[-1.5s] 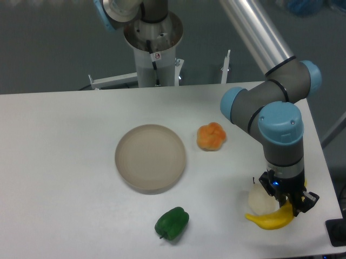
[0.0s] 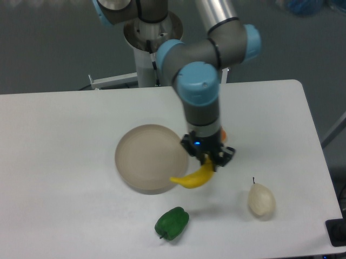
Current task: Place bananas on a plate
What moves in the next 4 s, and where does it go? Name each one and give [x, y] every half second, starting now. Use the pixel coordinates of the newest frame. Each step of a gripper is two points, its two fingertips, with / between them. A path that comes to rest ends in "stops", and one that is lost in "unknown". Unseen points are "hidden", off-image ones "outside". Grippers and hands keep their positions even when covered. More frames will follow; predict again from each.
yellow banana: [205, 171] [169, 161] [159, 160] [157, 162] [156, 164] stops
gripper: [216, 169]/[207, 165] [176, 157]/[168, 154] [165, 158]/[157, 155] [165, 161]/[157, 157] [164, 163]/[157, 160] [163, 163]/[156, 160] [165, 165]/[154, 160] [173, 166]/[150, 157] [196, 171]/[167, 163]

